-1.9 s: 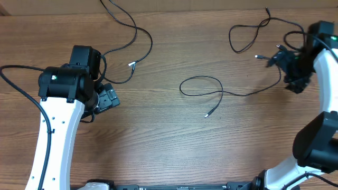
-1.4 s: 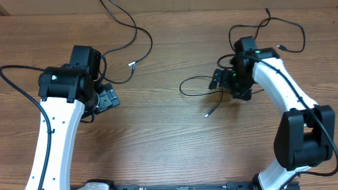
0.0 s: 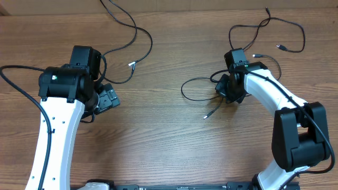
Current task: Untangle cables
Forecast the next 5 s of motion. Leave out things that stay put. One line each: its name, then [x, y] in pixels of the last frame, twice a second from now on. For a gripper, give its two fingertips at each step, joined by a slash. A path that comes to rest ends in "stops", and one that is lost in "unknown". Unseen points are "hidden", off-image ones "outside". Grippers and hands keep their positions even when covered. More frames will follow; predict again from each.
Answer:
short black looped cable: [229, 87] [229, 87] [229, 87] [231, 85] [234, 83] [249, 76] [261, 69] [250, 67] [250, 72] stops
robot's right gripper: [223, 95]/[225, 96] [216, 92]/[230, 101] [217, 93]/[227, 100] [219, 96]/[225, 101] [224, 98]/[224, 98] [254, 94]/[254, 94] [258, 83]/[258, 83] [246, 73]/[247, 74] [243, 70]/[259, 87] [285, 53]/[303, 72] [290, 51]/[311, 68]

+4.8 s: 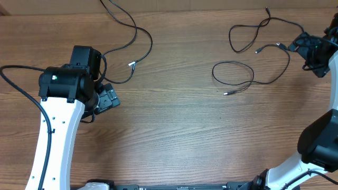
short black looped cable: [250, 72] [250, 72] [251, 72] [252, 73] [256, 73] [276, 76] [278, 74] [278, 74] [278, 74] [275, 70] [274, 69]
robot's right gripper: [292, 48]/[312, 66] [283, 58]/[302, 73] [282, 65]/[297, 76] [287, 71]/[292, 74] [297, 78]/[297, 78] [322, 77]/[322, 77] [314, 70]/[326, 86] [277, 71]/[289, 86] [251, 76]/[265, 87] [249, 71]/[255, 77] [250, 76]/[252, 78]

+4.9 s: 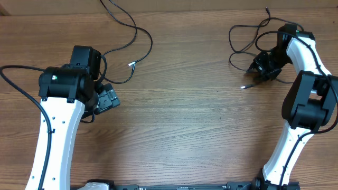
short black looped cable: [273, 68] [277, 72] [277, 73] [277, 73] [277, 73] [277, 73] [277, 73] [279, 74] [281, 76] stops
robot's right gripper: [248, 73]/[254, 79] [262, 80]/[264, 83] [265, 69]/[275, 83] [311, 64]/[325, 84] [309, 71]/[322, 90] [310, 76]/[319, 88] [310, 79]/[316, 88] [313, 84]/[314, 85] [315, 87]/[315, 87] [306, 78]/[316, 94] [297, 73]/[307, 92]

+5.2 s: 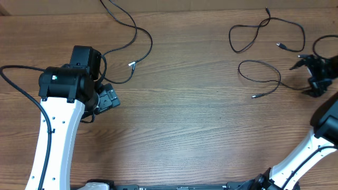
robot's right gripper: [288, 71]/[300, 91] [259, 76]/[273, 91] [255, 79]/[263, 86] [251, 79]/[257, 83] [245, 75]/[263, 87] [251, 70]/[271, 84] [261, 70]/[285, 86] [255, 79]/[281, 94] [248, 93]/[272, 107] [248, 91]/[272, 104] [248, 89]/[272, 102]

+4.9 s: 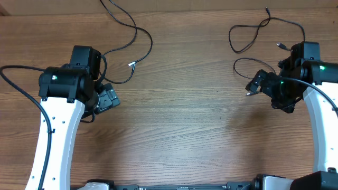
robot's left gripper: [81, 117]/[110, 103] [100, 108]/[126, 91] [100, 96]/[126, 80] [95, 91]/[119, 78] [57, 71]/[83, 53] [79, 85]/[101, 73] [84, 82]/[104, 71] [86, 73]/[103, 65] [86, 75]/[103, 67] [91, 78]/[103, 72] [100, 83]/[100, 83]

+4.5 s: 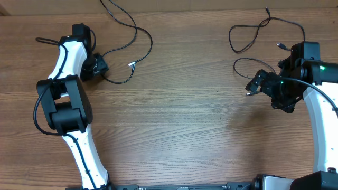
long black cable: [126, 40] [129, 46] [132, 51] [139, 51] [151, 64] [151, 64] [146, 78] stops
robot's left gripper: [91, 78]/[103, 72] [100, 83]/[100, 83] [120, 92]/[120, 92] [134, 85]/[134, 85] [147, 99]/[148, 99] [150, 95]/[151, 95] [145, 99]/[160, 97] [131, 84]/[158, 75] [121, 72]/[144, 57] [115, 70]/[132, 54] [125, 61]/[126, 60]

